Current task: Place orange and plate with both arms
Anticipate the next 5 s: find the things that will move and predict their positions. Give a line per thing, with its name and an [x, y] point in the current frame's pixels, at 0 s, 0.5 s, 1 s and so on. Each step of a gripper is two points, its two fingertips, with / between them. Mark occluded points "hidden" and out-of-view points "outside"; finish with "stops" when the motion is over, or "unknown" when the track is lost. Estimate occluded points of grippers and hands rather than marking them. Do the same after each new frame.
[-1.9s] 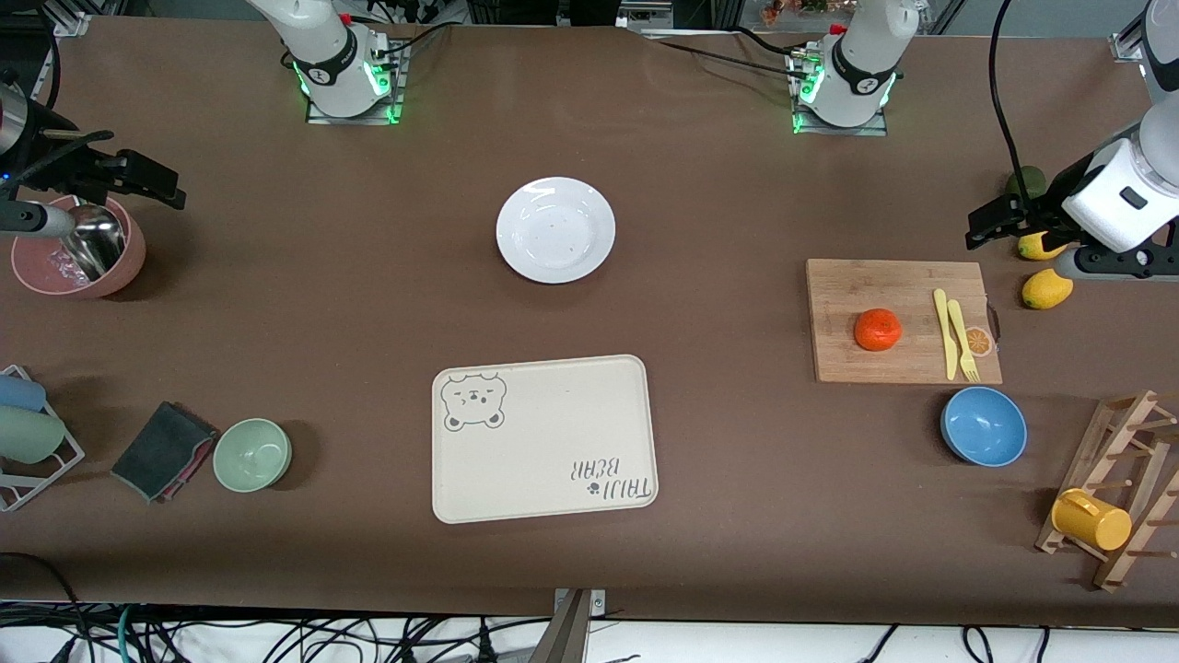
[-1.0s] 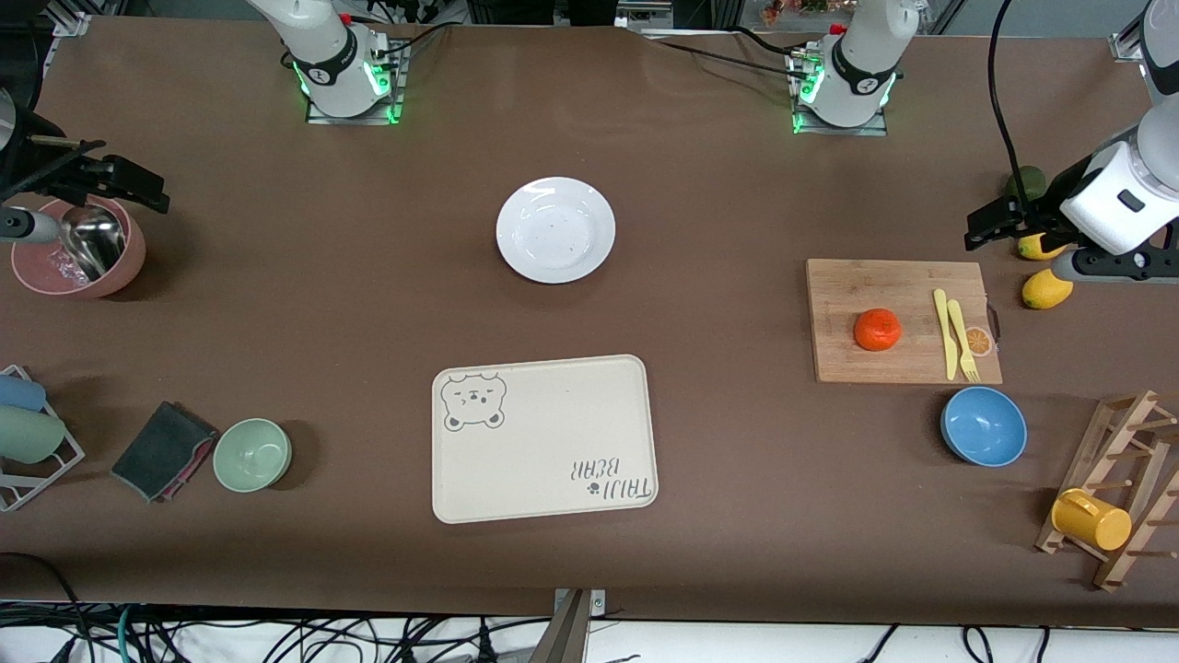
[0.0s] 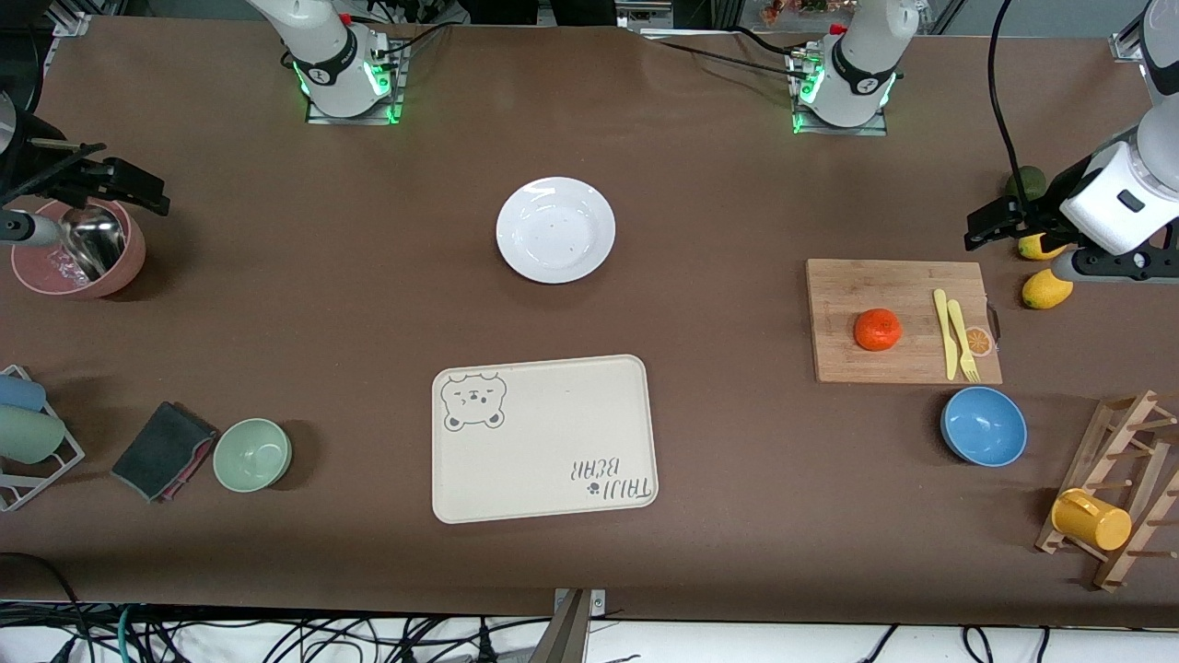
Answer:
orange: [877, 330] [877, 330] [877, 330] [877, 330] [877, 330] [877, 330] [877, 330] [877, 330] [875, 333] [815, 338] [671, 280]
robot's left gripper: [970, 243]/[1040, 244] [970, 243]/[1040, 245] [970, 243]/[1039, 245] [950, 287]/[1021, 291] [926, 316]/[987, 317] [886, 332]/[937, 331] [867, 323]/[915, 322] [852, 323]/[898, 322] [856, 324]/[889, 325] [796, 332]/[831, 329] [649, 271]/[682, 263]

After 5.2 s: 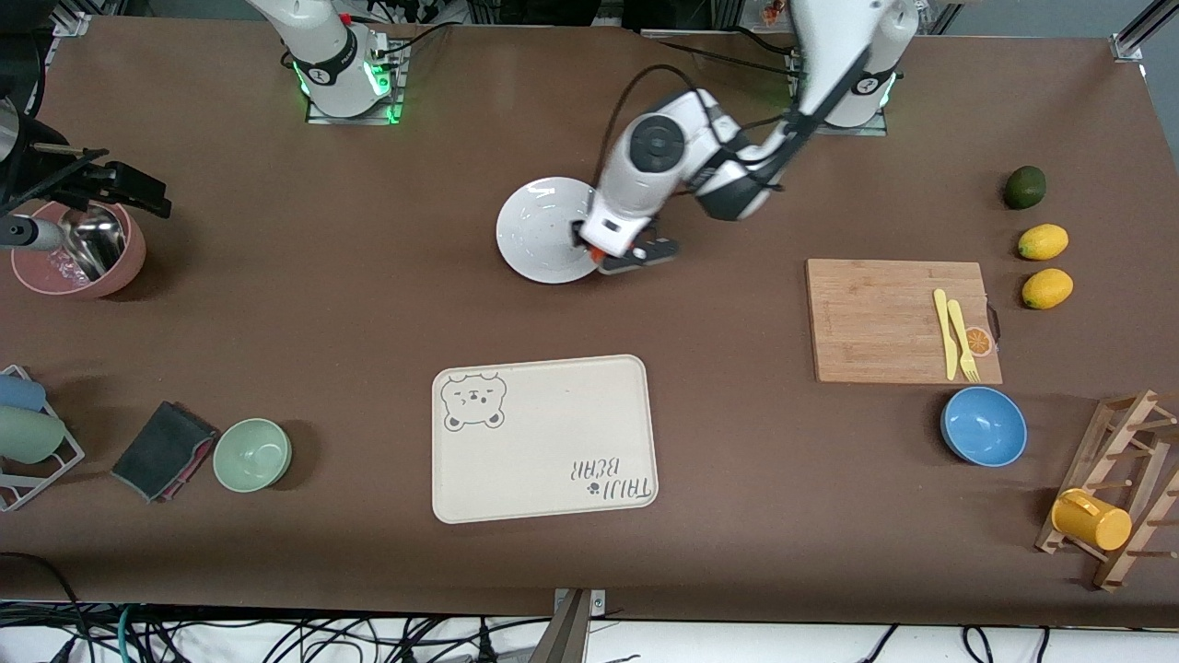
orange: [602, 249] hidden hidden hidden [558, 232] stops
robot's left gripper: [582, 241]/[615, 233] [536, 216]/[567, 207] [534, 230]/[572, 218] [555, 250]/[599, 232] [645, 303]/[694, 285] [799, 351]/[850, 337] [926, 336]/[981, 332] [961, 333]/[1019, 329] [1018, 284]/[1088, 277] [993, 264]/[1060, 259] [994, 271]/[1062, 269]
robot's right gripper: [90, 204]/[164, 210] [90, 204]/[164, 210] [90, 204]/[164, 210] [92, 205]/[166, 211] [93, 207]/[165, 214] [134, 216]/[203, 210] [248, 249]/[300, 237] [392, 263]/[431, 251] [455, 264]/[481, 247] [489, 262]/[511, 245] [499, 252]/[518, 237]

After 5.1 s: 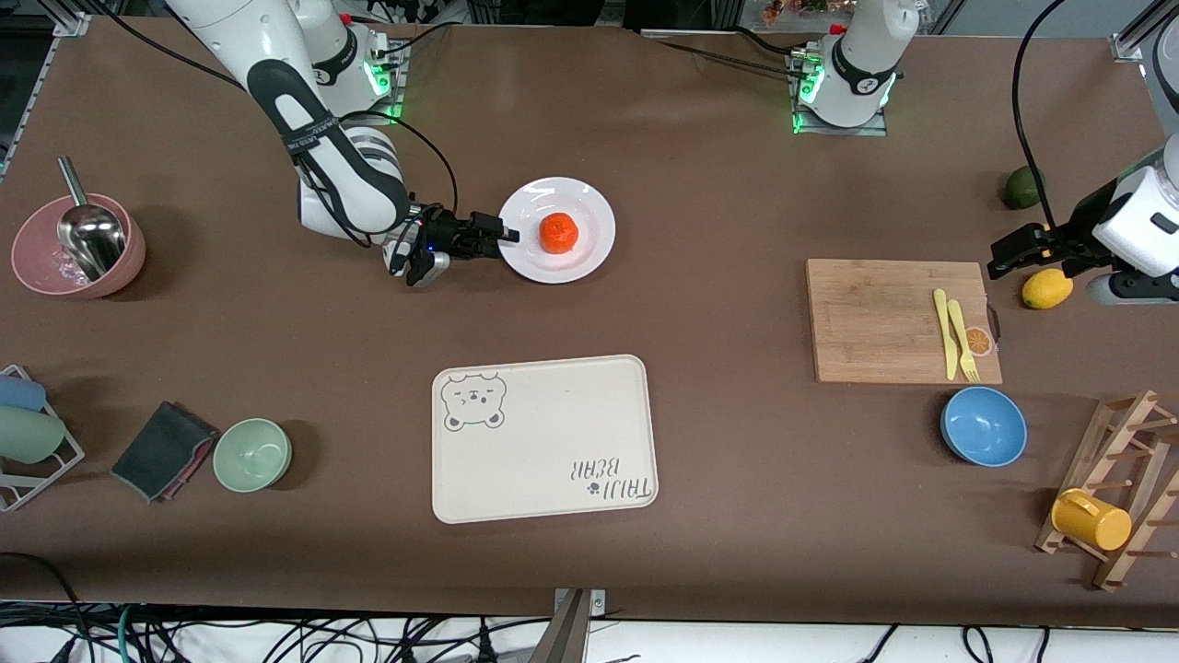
orange: [558, 232] [559, 232] [560, 232] [560, 233] [560, 234] [561, 239] [566, 264] [563, 321] [550, 388] [545, 409] [547, 414]
white plate: [554, 230] [556, 229] [558, 228] [558, 229] [558, 230] [561, 233] [566, 258] [563, 315] [552, 380] [547, 402] [549, 407]
robot's right gripper: [500, 251]/[518, 237] [507, 245]/[516, 239] [509, 244]/[515, 239] [511, 244]/[517, 239] [515, 242]/[516, 241] [515, 242]/[516, 241] [517, 262]/[518, 261] [521, 306]/[522, 306] [501, 378]/[502, 377] [499, 401]/[500, 401] [499, 403]/[500, 403]

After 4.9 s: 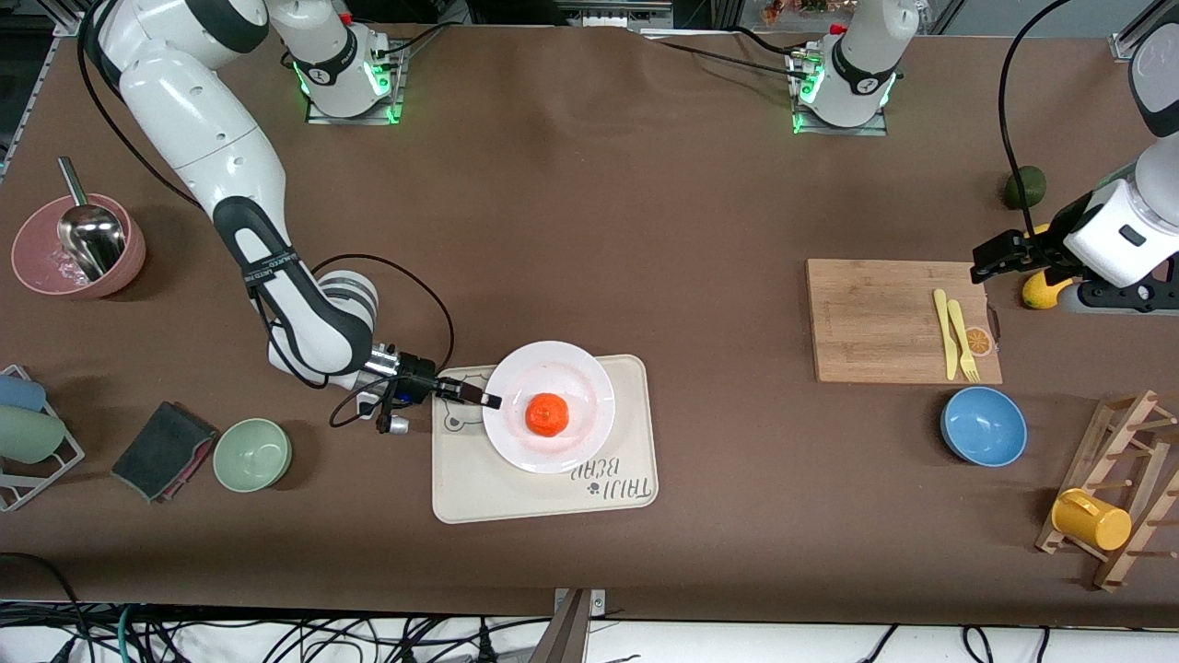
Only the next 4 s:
robot's right gripper: [500, 403]/[500, 403] [486, 410]/[497, 408] [465, 409]/[483, 398] [384, 352]/[408, 331] [233, 256]/[283, 230] [126, 204]/[198, 189] [102, 192]/[180, 179] [95, 205]/[169, 195] [98, 206]/[172, 196]

